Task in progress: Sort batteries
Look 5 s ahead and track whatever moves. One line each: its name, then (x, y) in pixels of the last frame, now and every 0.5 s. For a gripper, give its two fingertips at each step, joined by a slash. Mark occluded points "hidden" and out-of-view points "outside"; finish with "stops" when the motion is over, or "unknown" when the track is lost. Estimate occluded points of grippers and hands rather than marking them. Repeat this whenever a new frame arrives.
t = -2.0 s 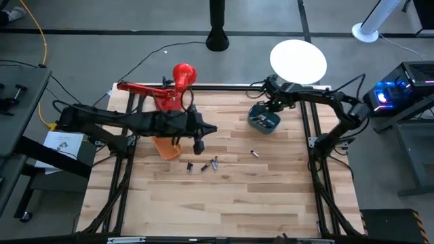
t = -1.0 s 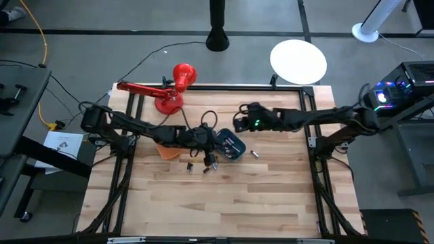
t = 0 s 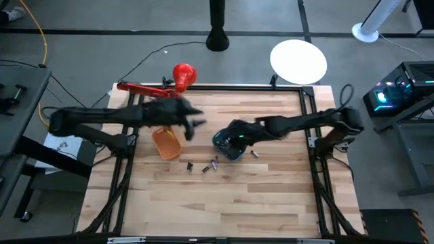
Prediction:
teal plastic container: (230, 144) (230, 144) (230, 144) (227, 144) (225, 144) (223, 144) (224, 143) (223, 143) stops
robot's left gripper: (203, 113)/(206, 121) (190, 107)/(193, 114) (192, 109)/(195, 116) stops
robot's right gripper: (227, 145)/(227, 145) (226, 146)/(230, 141) (225, 145)/(230, 140) (221, 149)/(226, 144) (219, 148)/(224, 144) (216, 140)/(221, 136) (218, 146)/(222, 141) (217, 142)/(217, 141) (214, 142)/(214, 141) (213, 144)/(217, 140) (216, 141)/(216, 141)

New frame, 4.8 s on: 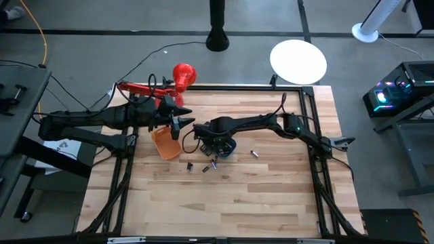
robot's left gripper: (192, 112)/(195, 119) (192, 112)/(195, 119) (192, 112)/(195, 119) (192, 112)/(195, 119) (191, 109)/(193, 116) (177, 94)/(178, 102) (169, 89)/(169, 97) (170, 89)/(169, 97) (171, 91)/(172, 99) (174, 90)/(175, 97) (176, 90)/(178, 96)
robot's right gripper: (215, 142)/(217, 141) (216, 141)/(216, 141) (214, 141)/(215, 141) (214, 143)/(217, 140) (216, 140)/(217, 139) (189, 145)/(189, 144) (172, 147)/(174, 145) (182, 146)/(186, 140) (222, 140)/(226, 134) stops

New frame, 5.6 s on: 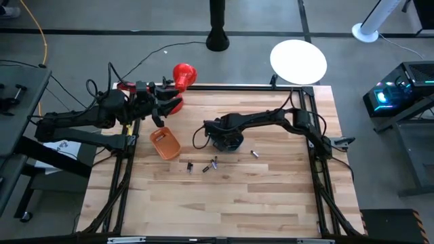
black and silver battery: (160, 138) (160, 138) (160, 138) (160, 138) (160, 138) (160, 138) (160, 138) (160, 138) (159, 139) (160, 144) (162, 147)
robot's left gripper: (180, 91)/(182, 98) (180, 91)/(182, 98) (180, 92)/(182, 98) (180, 92)/(182, 99) (181, 92)/(182, 99) (181, 93)/(182, 99) (181, 93)/(182, 99) (166, 84)/(166, 91) (164, 84)/(164, 91) (164, 84)/(165, 91) (169, 90)/(170, 97)
robot's right gripper: (226, 138)/(229, 134) (227, 139)/(227, 138) (224, 139)/(224, 139) (221, 139)/(222, 139) (223, 142)/(226, 137) (226, 139)/(227, 138) (224, 133)/(225, 132) (202, 137)/(202, 136) (173, 145)/(173, 144) (173, 145)/(176, 139) (218, 139)/(221, 132)

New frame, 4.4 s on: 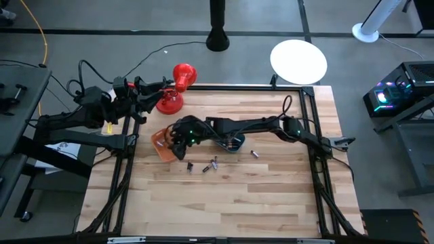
teal plastic container: (229, 138) (229, 138) (229, 138) (229, 138) (229, 138) (229, 138) (229, 138) (230, 138) (236, 137) stops
robot's left gripper: (164, 84)/(164, 91) (168, 89)/(169, 96) (171, 91)/(172, 98) (175, 91)/(177, 98) (176, 91)/(178, 97) (176, 90)/(178, 97) (172, 89)/(174, 96) stops
robot's right gripper: (168, 146)/(172, 140) (212, 139)/(214, 132) (234, 142)/(237, 135) (236, 143)/(239, 136) (234, 141)/(237, 134) (235, 143)/(236, 140) (231, 137)/(231, 136) (236, 138)/(237, 134) (240, 139)/(241, 135) (242, 141)/(243, 139) (231, 136)/(231, 136)

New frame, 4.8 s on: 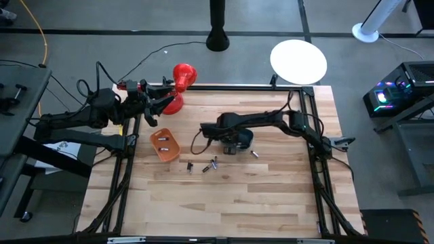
robot's left gripper: (172, 88)/(174, 96) (172, 88)/(174, 96) (172, 89)/(174, 96) (172, 89)/(174, 96) (172, 89)/(174, 96) (173, 89)/(175, 97) (187, 102)/(188, 111) (186, 95)/(187, 104) stops
robot's right gripper: (234, 138)/(234, 137) (230, 135)/(230, 135) (231, 132)/(231, 132) (232, 137)/(232, 137) (231, 138)/(233, 133) (231, 140)/(234, 134) (230, 138)/(233, 132) (235, 135)/(238, 129) (234, 130)/(237, 125) (235, 134)/(236, 133) (236, 134)/(237, 132)

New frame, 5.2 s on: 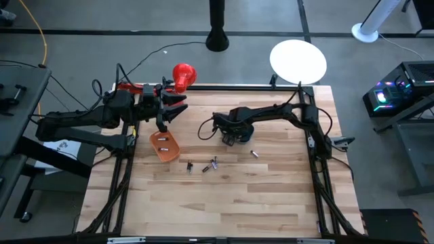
orange plastic container: (165, 145) (165, 145) (165, 145) (165, 145) (165, 145) (165, 145) (165, 145) (165, 145) (178, 144) (187, 142) (188, 142)
black and silver battery: (163, 149) (163, 149) (163, 149) (163, 149) (163, 149) (165, 150) hidden hidden hidden (194, 145) (195, 145)
black and silver battery: (163, 139) (163, 139) (163, 139) (163, 139) (163, 139) (163, 139) hidden hidden hidden (180, 140) (180, 139)
black and silver battery: hidden hidden hidden hidden hidden (163, 147) hidden hidden hidden (187, 144) (188, 143)
robot's left gripper: (186, 97)/(187, 105) (187, 98)/(188, 106) (179, 94)/(181, 102) (149, 83)/(149, 91) (155, 87)/(156, 95) (156, 88)/(157, 96) (172, 121)/(173, 123) (169, 144)/(169, 144) (188, 143)/(188, 143) (203, 132)/(203, 132) (200, 113)/(200, 113)
robot's right gripper: (236, 134)/(236, 133) (232, 130)/(232, 129) (236, 125)/(236, 125) (194, 129)/(195, 128) (170, 145)/(170, 144) (169, 144)/(173, 138) (222, 125)/(224, 118) (268, 123)/(268, 122) (267, 143)/(268, 143) (254, 144)/(254, 144) (241, 128)/(241, 128)

